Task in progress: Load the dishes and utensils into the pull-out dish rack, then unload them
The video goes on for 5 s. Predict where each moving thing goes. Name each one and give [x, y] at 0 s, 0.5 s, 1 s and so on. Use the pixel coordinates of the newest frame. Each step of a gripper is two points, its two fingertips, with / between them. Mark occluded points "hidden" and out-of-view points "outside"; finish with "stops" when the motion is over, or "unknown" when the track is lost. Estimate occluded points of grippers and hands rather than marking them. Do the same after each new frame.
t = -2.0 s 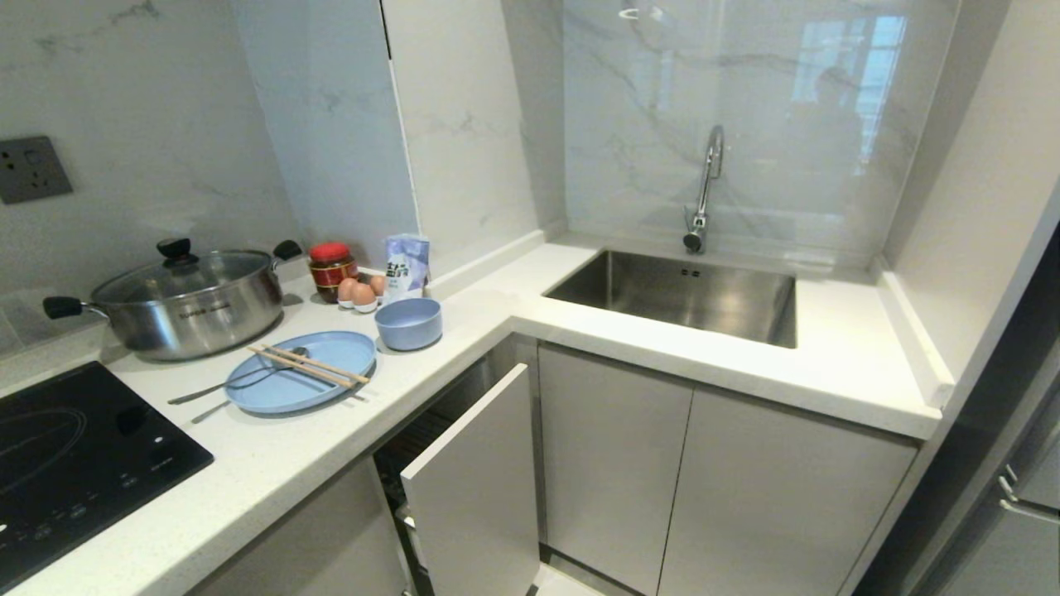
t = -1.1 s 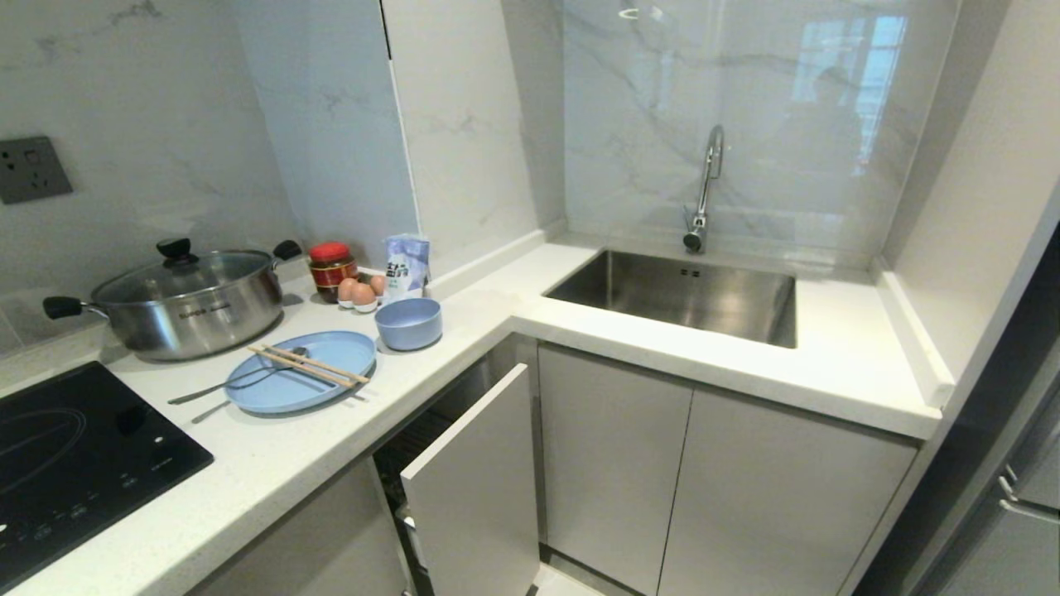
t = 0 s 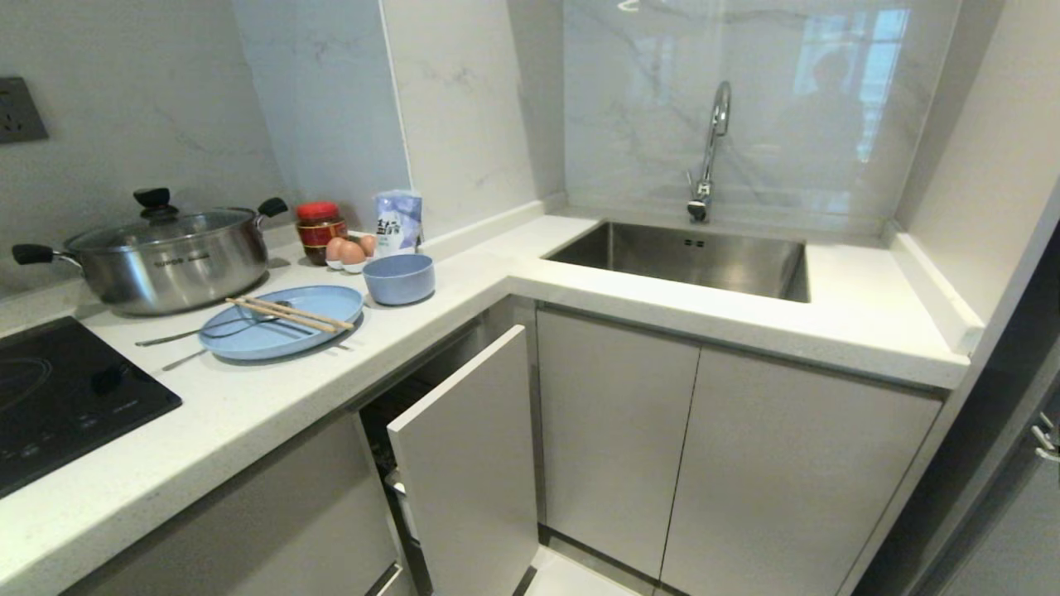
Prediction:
robot's left gripper: outside outside outside outside outside [275, 216]/[276, 216] [382, 302]/[383, 302] [411, 330]/[412, 330] [426, 353]/[427, 353] [438, 372]/[439, 372] [451, 387]/[453, 387]

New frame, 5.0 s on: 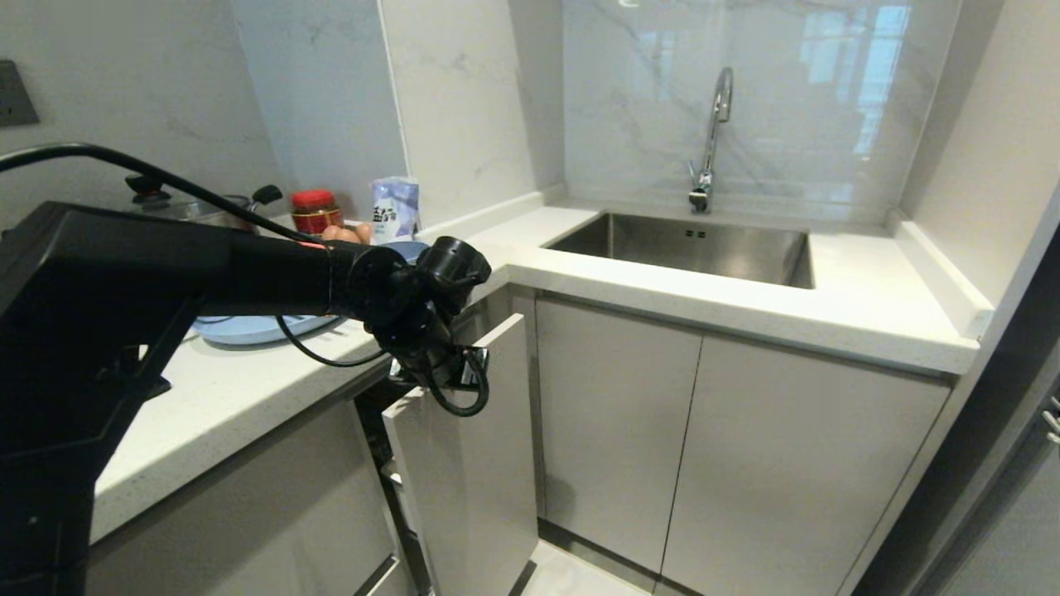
pull-out dish rack drawer: [452, 457] [452, 457] [452, 457] [455, 459] [467, 465] [491, 478] [505, 485] [515, 489] [526, 494] [532, 496] [536, 498]
robot's left gripper: [451, 387]/[453, 387] [428, 359]/[430, 359] [415, 356]/[416, 356] [422, 373]/[424, 373] [453, 393]/[454, 393] [486, 409]/[487, 409] [536, 435]/[537, 435] [571, 457]/[572, 457] [592, 477]/[593, 477] [609, 500]/[610, 500] [610, 504]/[611, 504]

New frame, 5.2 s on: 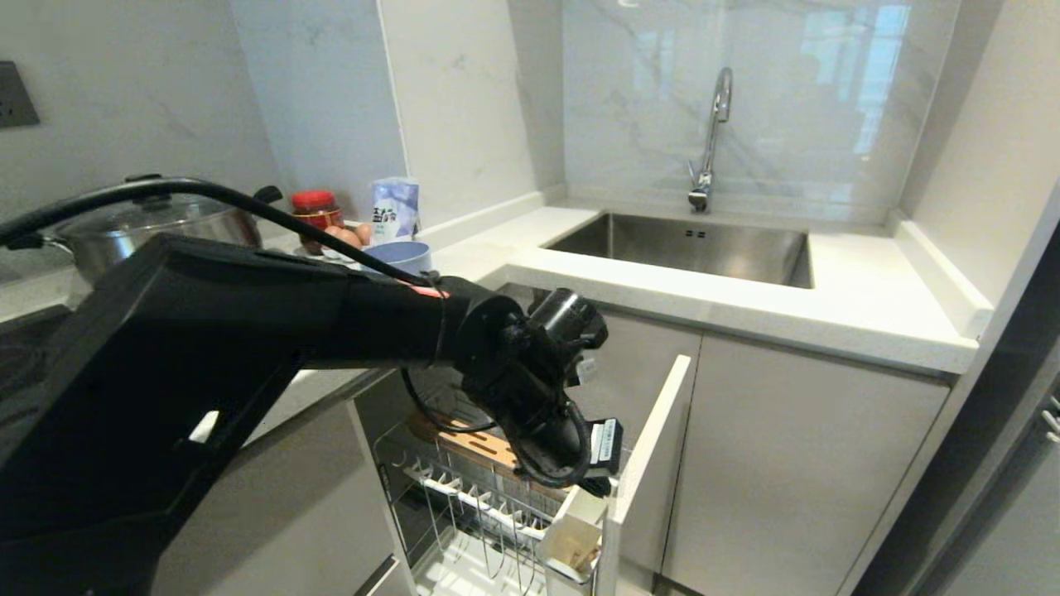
pair of wooden chopsticks: hidden hidden [285, 301] [285, 301] [285, 301] [285, 301] [285, 301] [285, 301] [285, 301] [280, 298] [250, 283]
robot's left gripper: [600, 490]/[601, 490] [540, 402]/[542, 402] [434, 270]/[435, 270] outside outside outside outside stops

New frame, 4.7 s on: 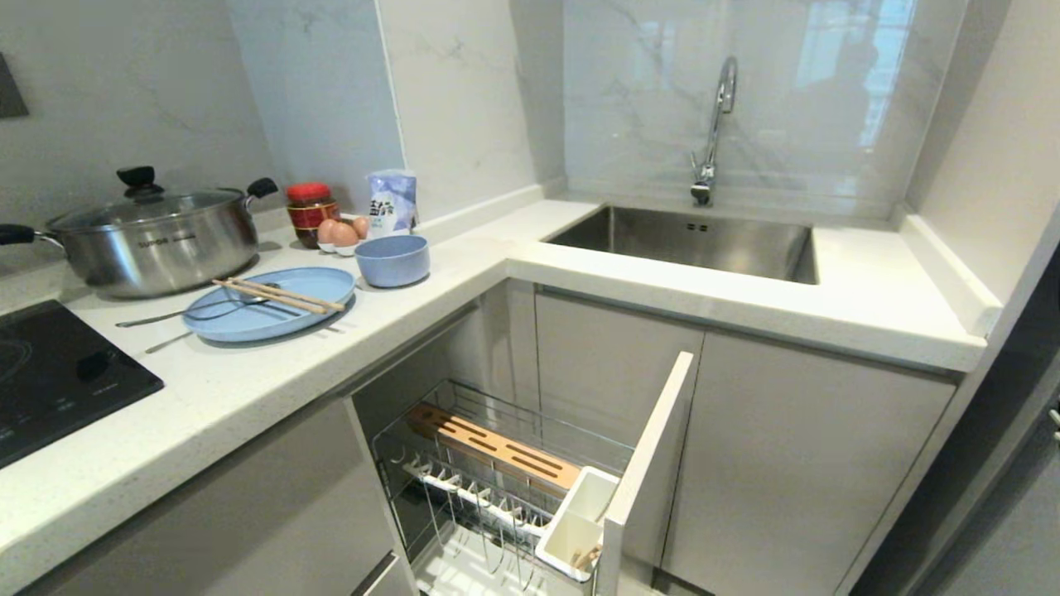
pull-out dish rack drawer: [538, 495] [537, 481] [538, 467] [540, 456] [543, 450] stops
pair of wooden chopsticks: [278, 296] [236, 277] [186, 257] [128, 240] [81, 231] [36, 223] stops

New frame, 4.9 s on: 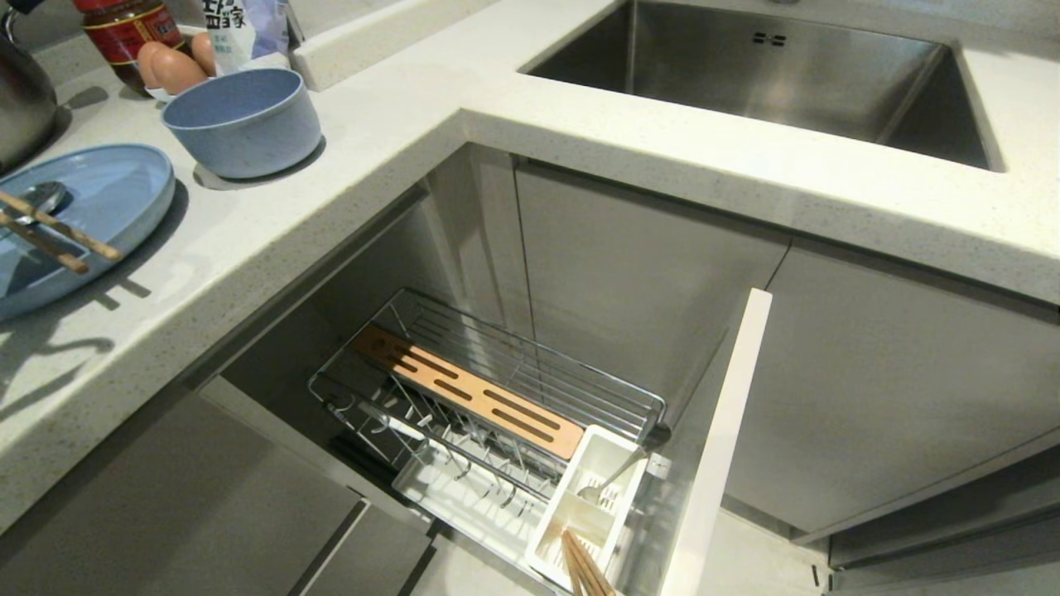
pair of wooden chopsticks: [36, 223] [36, 223] [36, 223] [36, 223] [36, 223] [36, 223] [52, 227] [47, 220] hidden hidden [80, 164]
robot's left gripper: outside outside/[8, 165] outside/[57, 164] outside/[112, 188] [5, 258]/[138, 193] [19, 257]/[138, 199] [82, 231]/[94, 225] [78, 227]/[90, 221] outside outside [96, 254]/[94, 246]

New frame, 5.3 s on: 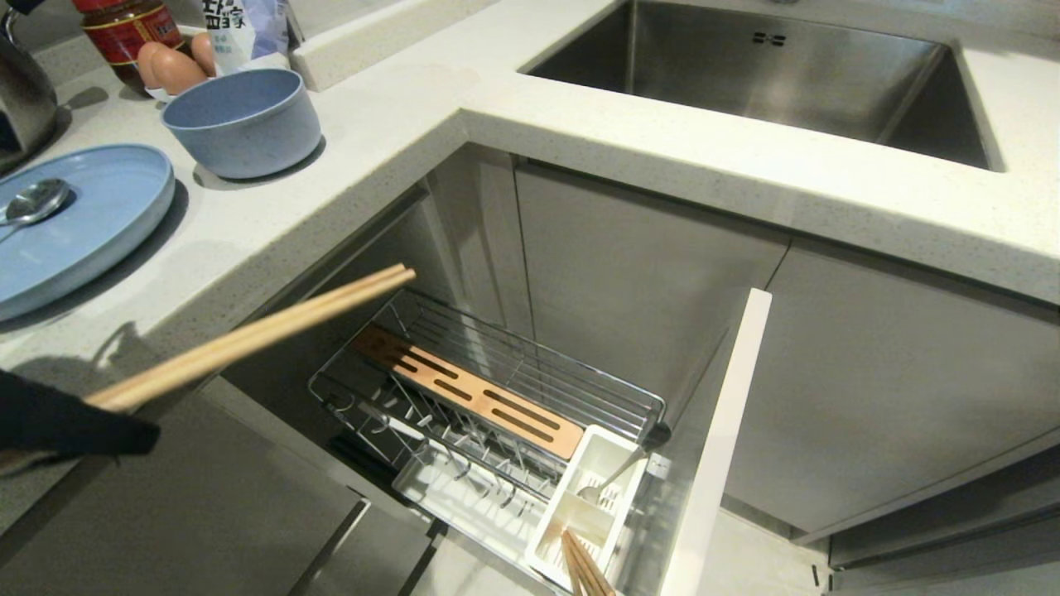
pull-out dish rack drawer: [545, 445] [545, 445] [545, 445] [545, 445] [545, 445] [545, 445] [545, 445] [545, 445] [545, 445] [539, 443] [523, 437]
pair of wooden chopsticks: [190, 368] [290, 509] [356, 557] [406, 558] [455, 559] [486, 552] [513, 542] [528, 540] [533, 540] [532, 537] [528, 530]
robot's left gripper: [161, 442]/[162, 445] [249, 588]/outside [383, 589]/[392, 594] outside [470, 580]/[478, 584] [499, 561]/[507, 565] [528, 553]/[536, 557] [544, 551]/[551, 555] [547, 552]/[555, 555] [546, 551]/[554, 554] [523, 535]/[575, 555]

